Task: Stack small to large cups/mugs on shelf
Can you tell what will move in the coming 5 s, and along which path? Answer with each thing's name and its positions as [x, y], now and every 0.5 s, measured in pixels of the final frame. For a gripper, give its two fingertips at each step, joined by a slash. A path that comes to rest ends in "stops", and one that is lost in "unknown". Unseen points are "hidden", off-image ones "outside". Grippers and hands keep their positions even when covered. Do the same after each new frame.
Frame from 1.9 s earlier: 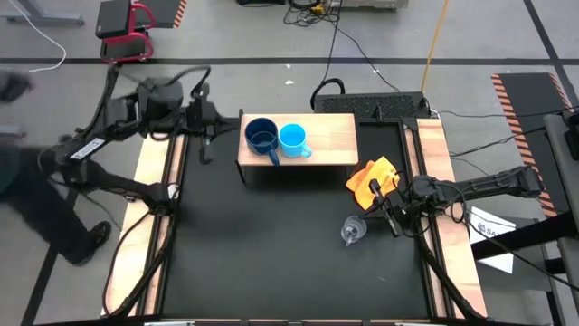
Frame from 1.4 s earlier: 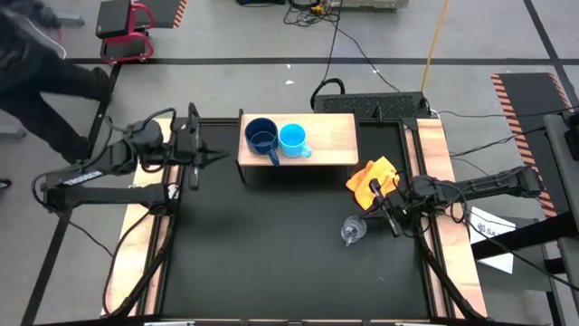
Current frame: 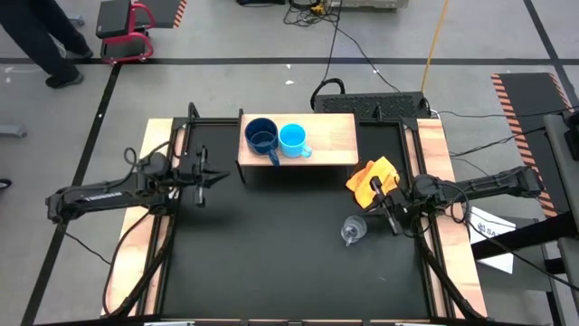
left gripper: [231, 174]/[231, 172] [233, 186]/[233, 184] [235, 191]/[235, 189] [235, 193]/[235, 191] [235, 196]/[235, 194] stops
right gripper: [359, 216]/[358, 213] [355, 205]/[355, 203] [353, 201]/[353, 199] [347, 188]/[347, 186] [336, 171]/[336, 165] [327, 159]/[328, 147] [323, 155]/[323, 141] [316, 159]/[316, 146] [313, 160]/[314, 148] [311, 162]/[312, 149] [308, 160]/[310, 148]

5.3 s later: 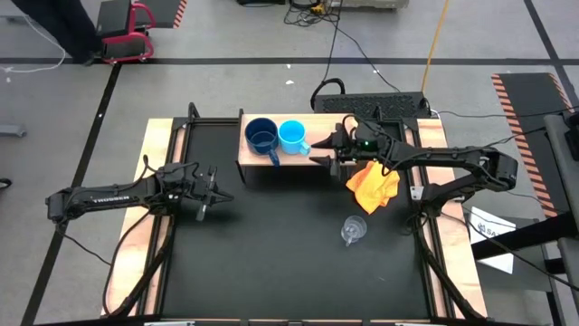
right gripper: [308, 158]/[310, 146] [306, 156]/[306, 150] [303, 155]/[303, 153] [302, 158]/[302, 156] [305, 157]/[305, 149] [315, 160]/[316, 147] [327, 161]/[327, 157] [335, 168]/[335, 167] [335, 177]/[335, 175] [335, 186]/[335, 184] [337, 188]/[337, 186]

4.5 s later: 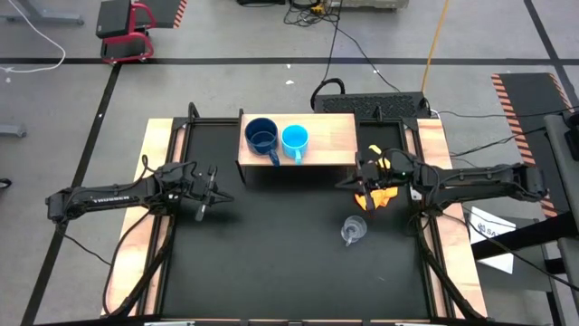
right gripper: [335, 187]/[335, 185] [337, 188]/[337, 186] [344, 192]/[344, 191] [347, 194]/[347, 193] [348, 199]/[348, 197] [350, 201]/[350, 199] [356, 214]/[356, 211] [357, 213]/[356, 210] [356, 205]/[356, 202] stops

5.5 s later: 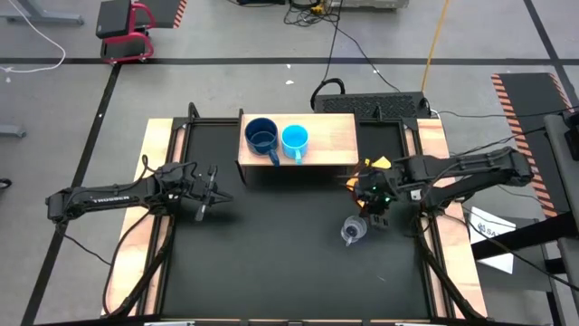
right gripper: [360, 217]/[358, 215] [358, 224]/[356, 220] [359, 225]/[355, 220] [359, 225]/[356, 219] [361, 226]/[356, 219] [363, 229]/[356, 219] stops

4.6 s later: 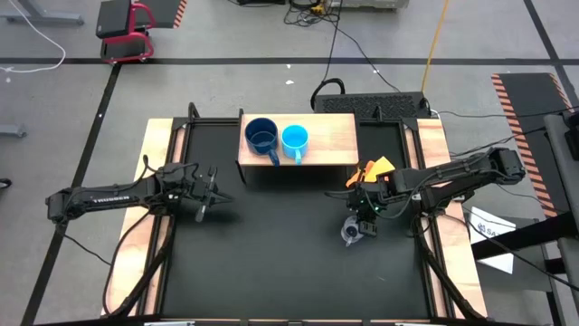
small clear mug: [354, 230] [353, 231] [353, 233] [354, 233] [354, 229] [356, 222] [356, 217] stops
right gripper: [361, 232]/[356, 221] [360, 232]/[356, 222] [359, 231]/[356, 222] [358, 228]/[356, 222] [359, 222]/[356, 217] [359, 213]/[356, 208] [360, 206]/[357, 200] stops

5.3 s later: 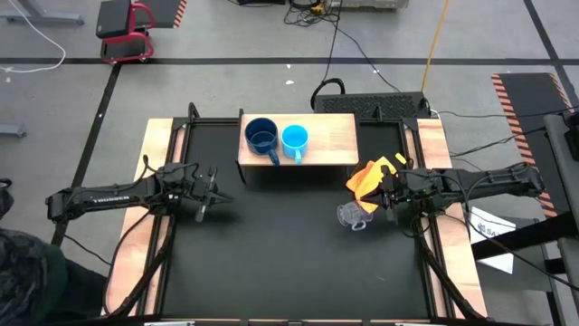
small clear mug: [355, 214] [354, 202] [353, 190] [353, 178] [350, 166] [347, 154] [347, 152] [344, 139] [339, 125] [337, 129] [334, 125]
right gripper: [363, 204]/[360, 199] [362, 192]/[360, 187] [362, 181]/[360, 176] [362, 169]/[360, 164] [358, 156]/[356, 151] [355, 143]/[353, 139] [355, 141]/[353, 137] [350, 130]/[348, 125] [344, 114]/[342, 110] [343, 119]/[340, 114] [339, 116]/[337, 111]

